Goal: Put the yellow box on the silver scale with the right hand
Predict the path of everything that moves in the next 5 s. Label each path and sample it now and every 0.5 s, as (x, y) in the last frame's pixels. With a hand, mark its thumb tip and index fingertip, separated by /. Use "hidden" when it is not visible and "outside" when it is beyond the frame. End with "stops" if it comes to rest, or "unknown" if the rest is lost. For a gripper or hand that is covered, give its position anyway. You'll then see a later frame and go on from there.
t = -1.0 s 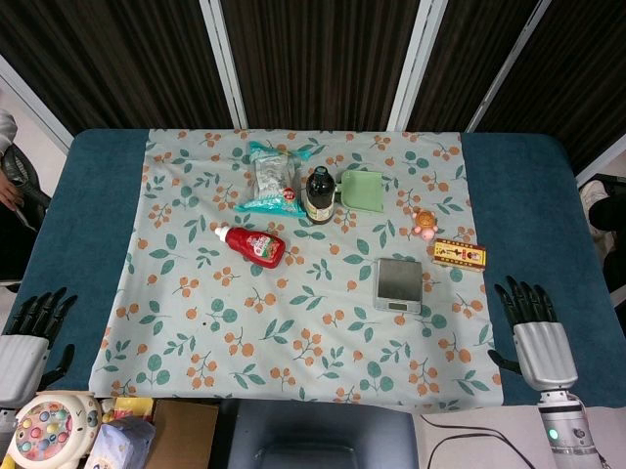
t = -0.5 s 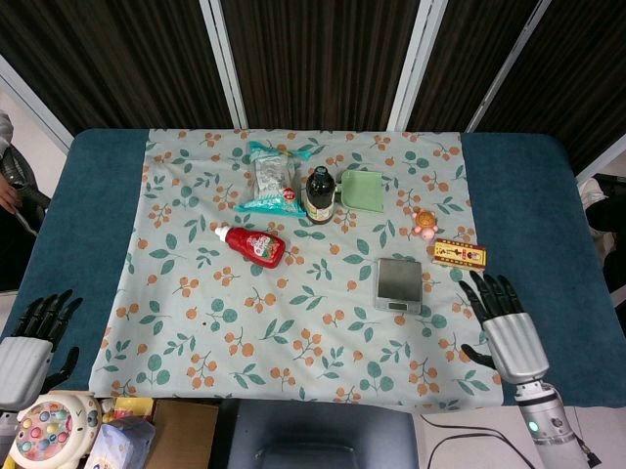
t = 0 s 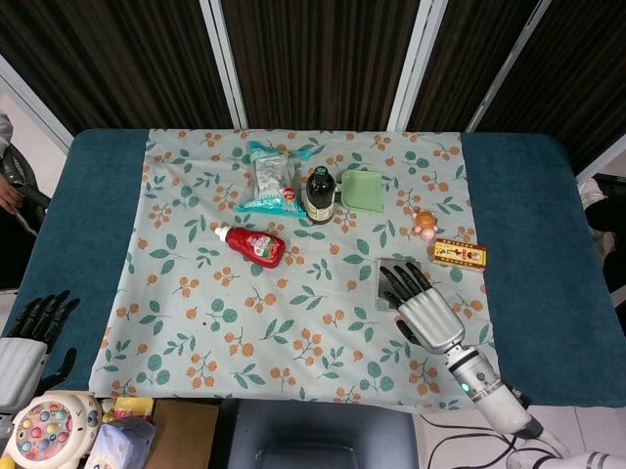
yellow box: (460, 255) (460, 255) (460, 255) (460, 255) (460, 255) (460, 255) (460, 255) (460, 255) (460, 256) (459, 255) (439, 249)
right robot hand: (398, 321)/(384, 293) (389, 325)/(378, 305) (388, 319)/(379, 299) (388, 319)/(378, 299) (389, 317)/(378, 296) (418, 307)/(407, 272) (458, 292)/(454, 241) (462, 282)/(463, 231) (455, 277)/(456, 237) (452, 270)/(454, 237) (434, 265)/(433, 233)

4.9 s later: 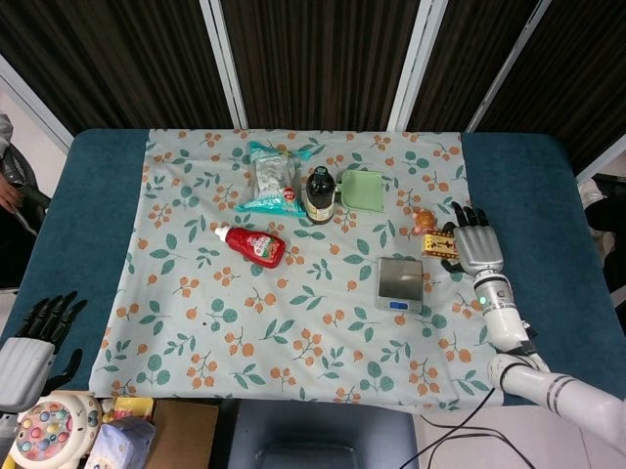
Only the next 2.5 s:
yellow box: (449, 246) (399, 262) (399, 277) stops
right robot hand: (443, 262)/(444, 230) (398, 278)/(390, 245) (401, 292)/(390, 255) (415, 297)/(403, 247) (459, 318)/(459, 257) (500, 357)/(516, 294)
human hand: (21, 194)/(21, 205) (21, 192)/(22, 203) (16, 202)/(15, 211) outside (23, 206)/(25, 216) (26, 188)/(32, 200)

